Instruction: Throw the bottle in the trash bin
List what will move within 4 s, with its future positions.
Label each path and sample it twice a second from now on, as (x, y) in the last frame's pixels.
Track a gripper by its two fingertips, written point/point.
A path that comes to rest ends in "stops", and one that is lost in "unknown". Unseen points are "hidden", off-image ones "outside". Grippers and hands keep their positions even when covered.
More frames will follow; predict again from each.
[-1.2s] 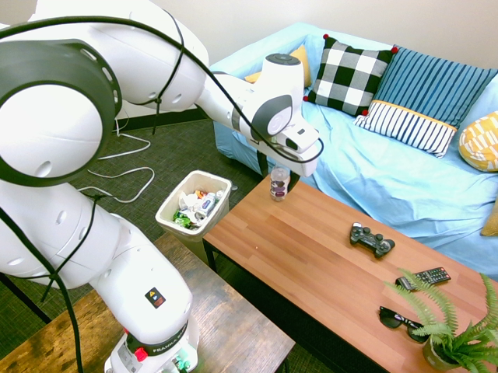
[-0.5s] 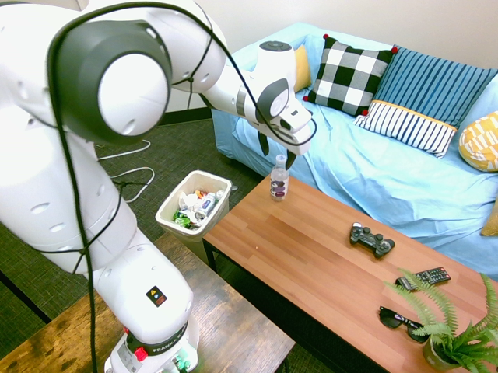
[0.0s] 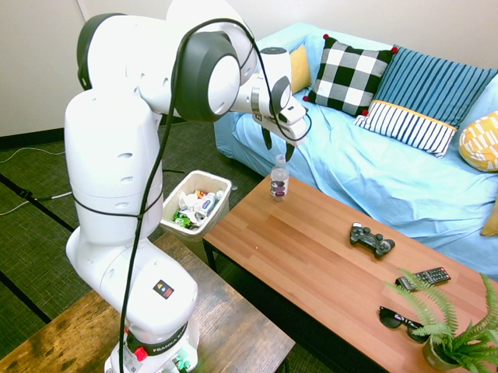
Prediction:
clear plastic bottle with purple label: (279, 180) (279, 180) (279, 180) (280, 180) (277, 172) (251, 156) (207, 160) (200, 169) (200, 170)
gripper: (289, 161)/(273, 149) (291, 168)/(275, 158) (289, 172)/(274, 161) (288, 170)/(279, 163) (287, 167)/(282, 163) (251, 135)/(245, 132) (197, 149)/(191, 147) (201, 156)/(195, 155) (211, 161)/(202, 158)

